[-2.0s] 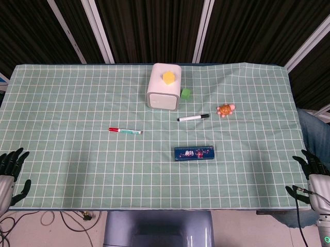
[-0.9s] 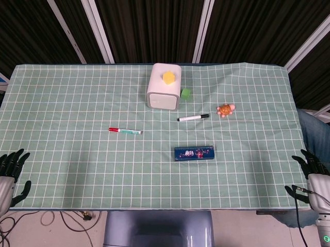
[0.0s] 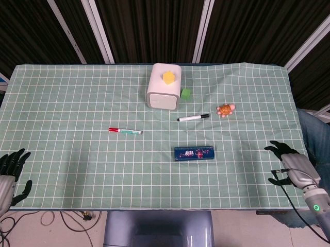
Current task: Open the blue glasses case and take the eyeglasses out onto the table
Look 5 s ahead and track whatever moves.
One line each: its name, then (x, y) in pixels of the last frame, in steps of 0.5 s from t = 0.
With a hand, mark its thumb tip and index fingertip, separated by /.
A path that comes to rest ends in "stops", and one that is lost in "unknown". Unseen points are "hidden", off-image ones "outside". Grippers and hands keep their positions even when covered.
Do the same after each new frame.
right robot hand: (269, 179)/(265, 148) (227, 161)/(217, 134) (198, 166)/(188, 141) (189, 165)/(181, 141) (184, 165)/(176, 141) (180, 164)/(173, 140) (178, 163)/(171, 140) stops

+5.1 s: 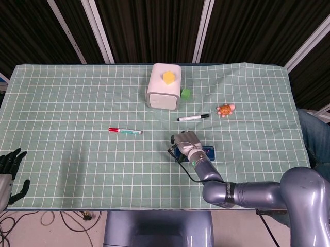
blue glasses case: (195, 154) (196, 154) (197, 154) (196, 154) (196, 153) (197, 153) (197, 151) (197, 148) stops
right robot hand: (180, 161)/(172, 143) (180, 161)/(174, 144) (180, 160)/(174, 144) (179, 160)/(174, 144) (180, 157)/(174, 142) (182, 155)/(175, 138) (183, 152)/(178, 133) (187, 148)/(183, 128) (194, 146)/(188, 122) (211, 155)/(205, 125) (220, 164)/(218, 134)

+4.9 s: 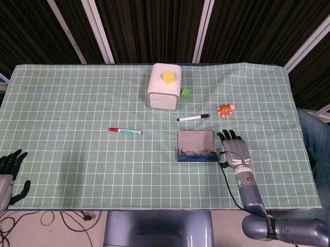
blue glasses case: (197, 146) (197, 146) (197, 146) (195, 144) (192, 142) (186, 141) (181, 141) (175, 143) (171, 144) (166, 147) (161, 151)
thin-framed eyeglasses: (198, 154) (198, 154) (198, 154) (197, 152) (196, 150) (192, 147) (188, 144) (184, 143) (178, 143) (172, 143) (167, 145)
right robot hand: (220, 165)/(218, 134) (218, 164)/(218, 133) (215, 163)/(216, 132) (214, 159)/(217, 129) (214, 152)/(218, 122) (209, 145)/(215, 116) (203, 139)/(209, 112) (195, 134)/(200, 108) (187, 134)/(192, 108) (178, 134)/(182, 108) (171, 136)/(175, 110)

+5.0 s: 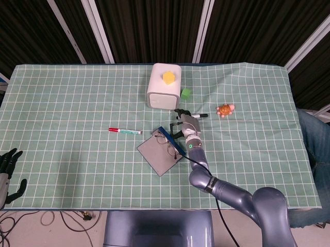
blue glasses case: (161, 151) (157, 155) (154, 160) (153, 163) stops
thin-framed eyeglasses: (167, 145) (162, 149) (158, 152) (156, 154) stops
right robot hand: (171, 136)/(175, 110) (164, 138)/(167, 112) (159, 140)/(161, 115) (154, 143)/(156, 118) (157, 143)/(158, 117) (167, 146)/(166, 118) (175, 154)/(171, 130) (173, 154)/(173, 133) (164, 156)/(165, 137) (159, 157)/(159, 140) (156, 156)/(156, 141)

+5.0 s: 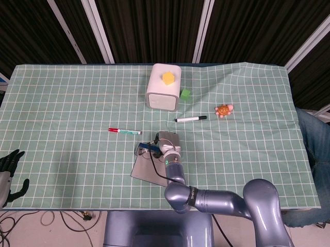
blue glasses case: (154, 165) (153, 166) (152, 166) (151, 166) (151, 166) (153, 163) (159, 155) (169, 146) (182, 133) (210, 128) (221, 136)
thin-framed eyeglasses: (155, 155) (154, 156) (154, 157) (154, 157) (155, 157) (156, 156) (160, 154) (166, 170) stops
right robot hand: (156, 156)/(156, 141) (153, 155)/(153, 143) (152, 155)/(152, 144) (152, 156)/(152, 144) (154, 155)/(154, 145) (156, 153)/(154, 141) (160, 148)/(157, 136) (169, 140)/(164, 129) (183, 128)/(179, 116) (213, 122)/(210, 110) (223, 128)/(220, 115)

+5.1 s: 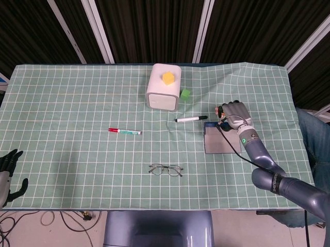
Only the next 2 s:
left robot hand: (26, 179)/(23, 152) (27, 178)/(24, 151) (29, 178)/(27, 150) (32, 178)/(31, 150) (32, 179)/(31, 151)
right robot hand: (223, 129)/(220, 116) (228, 129)/(223, 103) (248, 131)/(251, 102) (265, 172)/(267, 142) (267, 189)/(268, 161)

